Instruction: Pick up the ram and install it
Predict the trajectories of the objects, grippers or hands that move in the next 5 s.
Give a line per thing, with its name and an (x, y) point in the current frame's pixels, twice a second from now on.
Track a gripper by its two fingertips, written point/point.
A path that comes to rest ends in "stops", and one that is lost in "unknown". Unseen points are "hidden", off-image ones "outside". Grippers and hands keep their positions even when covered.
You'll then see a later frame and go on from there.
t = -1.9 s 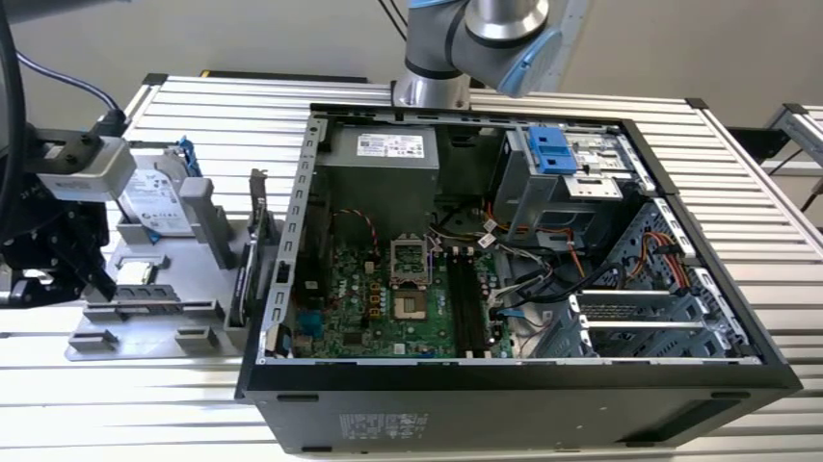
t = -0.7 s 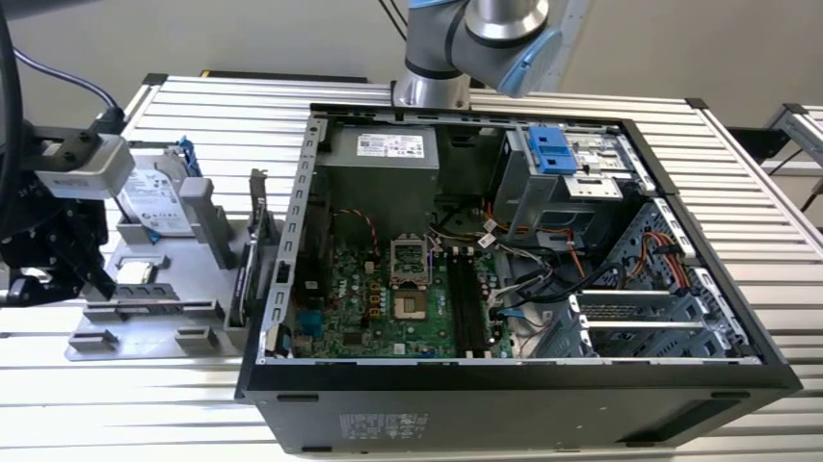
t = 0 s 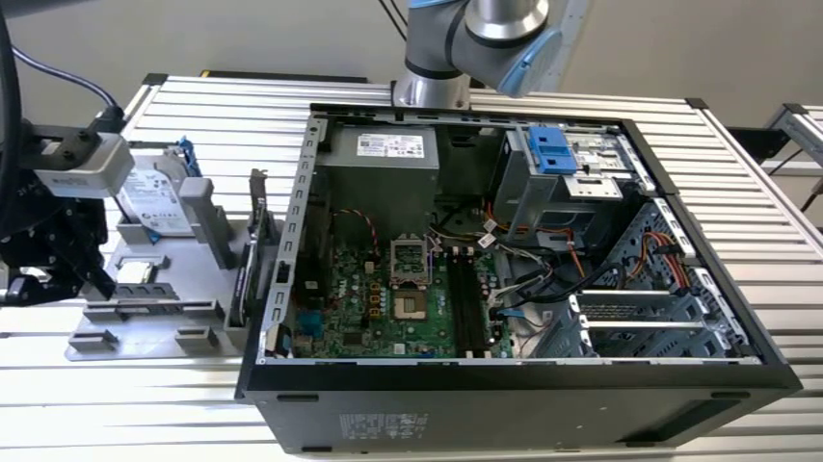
RAM stick: (112, 293) (110, 292) (109, 291) (107, 291) (106, 290) (104, 287) (100, 282) (96, 278) (93, 274) (91, 272) (89, 269)
gripper: (101, 295)/(101, 295) (99, 295)/(99, 295) (99, 295)/(99, 295) (97, 294)/(97, 294) (96, 293)/(96, 293) (93, 290)/(93, 290) (90, 286)/(90, 286) (86, 282)/(86, 282) (82, 278)/(82, 278) (79, 275)/(79, 275) (78, 273)/(78, 273)

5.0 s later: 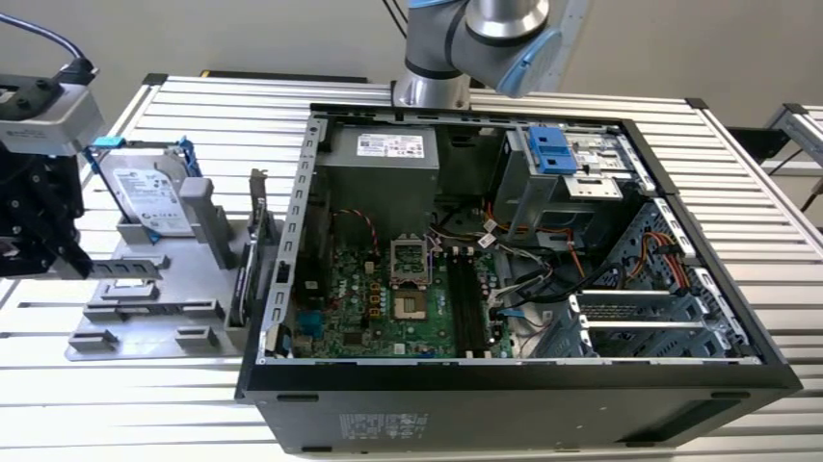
RAM stick: (89, 269) (89, 269) (88, 269) (86, 267) (85, 265) (83, 263) (81, 260) (77, 257) (73, 254) (70, 250) (67, 246)
gripper: (78, 273)/(78, 273) (77, 273)/(77, 273) (77, 272)/(77, 272) (76, 272)/(76, 272) (75, 270)/(75, 270) (73, 268)/(73, 268) (70, 265)/(70, 265) (66, 261)/(66, 261) (63, 257)/(63, 257) (60, 254)/(60, 254) (56, 250)/(56, 250)

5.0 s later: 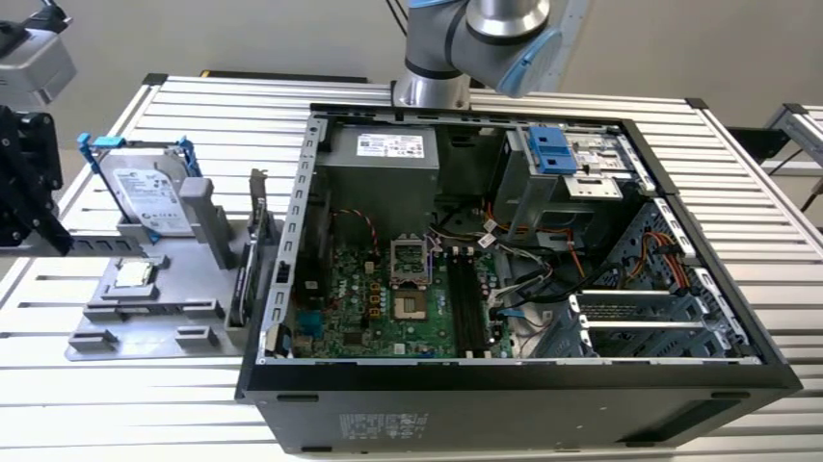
RAM stick: (67, 246) (63, 242) (59, 238) (56, 234) (51, 230) (47, 225) (43, 221) (40, 217) (40, 216) (43, 216) (49, 216)
gripper: (56, 250)/(56, 250) (53, 247)/(53, 247) (49, 242)/(49, 242) (45, 238)/(45, 238) (41, 233)/(41, 233) (36, 229)/(36, 229) (32, 224)/(32, 224) (29, 221)/(29, 221) (29, 220)/(29, 220) (32, 220)/(32, 220) (40, 220)/(40, 220)

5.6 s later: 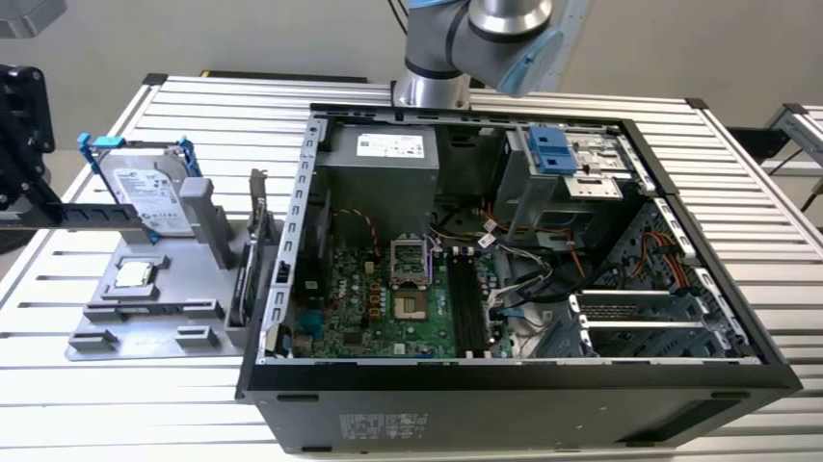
RAM stick: (57, 216) (62, 216) (67, 216) (74, 217) (81, 217) (87, 217) (92, 217) (98, 217) (103, 217) (107, 217) (112, 217)
gripper: (49, 220)/(49, 220) (54, 220)/(54, 220) (60, 220)/(60, 220) (67, 220)/(67, 220) (73, 221)/(73, 221) (79, 221)/(79, 221) (85, 221)/(85, 221) (91, 221)/(91, 221) (96, 221)/(96, 221) (101, 221)/(101, 221) (105, 221)/(105, 221)

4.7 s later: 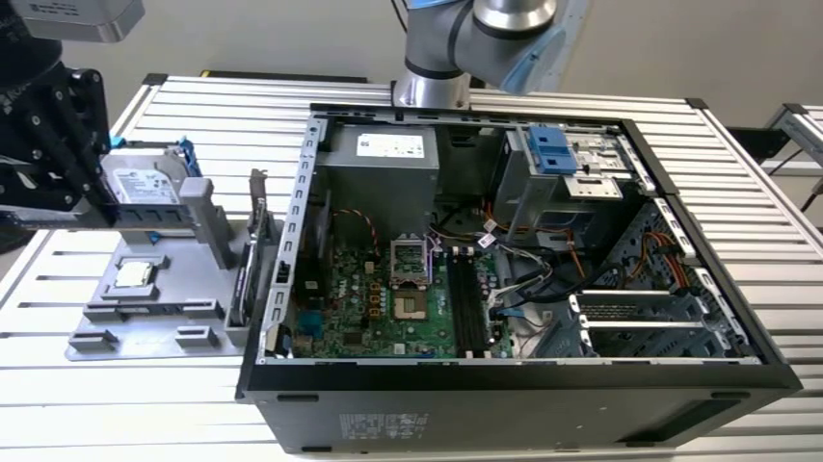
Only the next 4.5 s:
RAM stick: (109, 217) (113, 217) (117, 217) (121, 217) (124, 217) (127, 217) (129, 217) (132, 217) stops
gripper: (103, 221)/(103, 221) (107, 221)/(107, 221) (110, 221)/(110, 221) (115, 221)/(115, 221) (118, 221)/(118, 221) (120, 221)/(120, 221) (121, 221)/(121, 221) (123, 221)/(123, 221) (128, 221)/(128, 221) (133, 221)/(133, 221)

